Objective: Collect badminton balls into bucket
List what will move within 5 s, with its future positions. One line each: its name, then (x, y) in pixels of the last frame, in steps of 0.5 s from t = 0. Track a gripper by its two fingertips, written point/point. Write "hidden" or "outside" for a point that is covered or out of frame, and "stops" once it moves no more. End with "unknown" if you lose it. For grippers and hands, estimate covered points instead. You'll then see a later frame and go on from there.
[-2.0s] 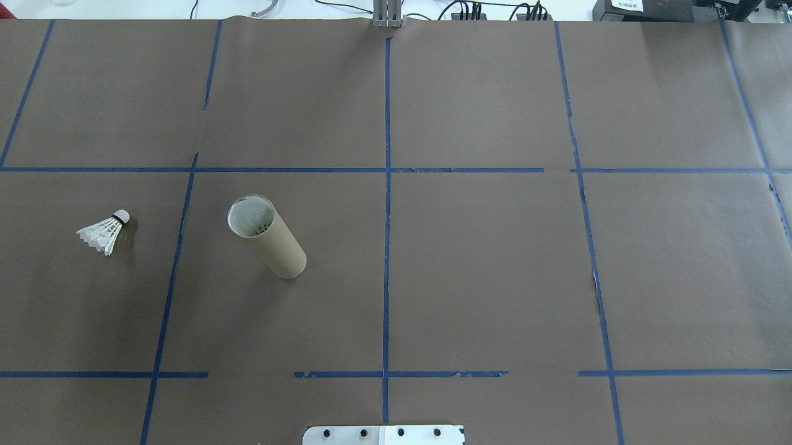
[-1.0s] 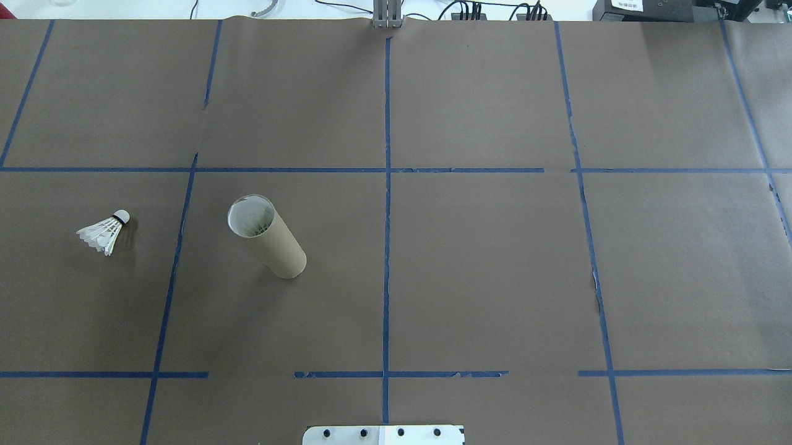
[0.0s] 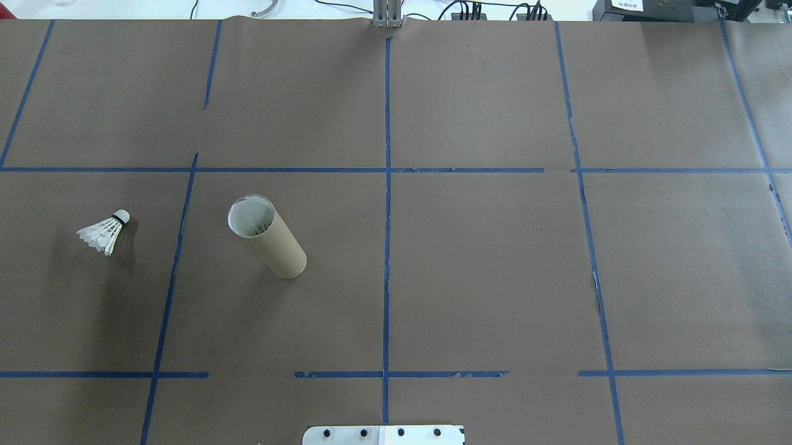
white feather shuttlecock: (104, 232) (104, 232) (104, 232) (104, 232) (104, 232) (105, 232) (107, 235) (103, 246) (85, 249) (74, 248) (80, 200)
black two-finger gripper: outside outside (72, 203)/(51, 235) (86, 204)/(72, 243) (100, 213)/(90, 248) (102, 219)/(96, 242) (102, 227)/(100, 236) (97, 239)/(96, 243) (79, 240)/(77, 244) (71, 238)/(69, 243) (91, 188)/(87, 191)

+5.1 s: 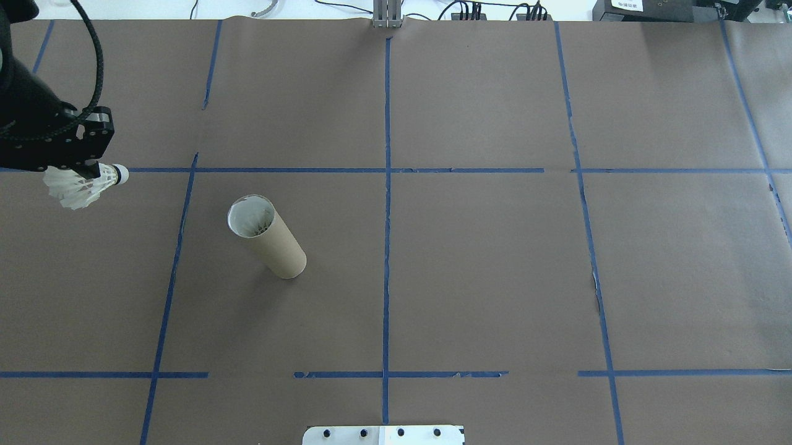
white feather shuttlecock: (83, 184) (148, 176) (184, 179) (219, 189) hidden hidden (251, 214) stops
black two-finger gripper: (98, 172)/(93, 174) (171, 166)/(165, 167) (207, 171)/(201, 172) (240, 186)/(234, 186) (247, 197)/(241, 197) (258, 202)/(232, 202) (275, 201)/(208, 201) (265, 168)/(183, 175) (141, 111)/(67, 108) outside outside

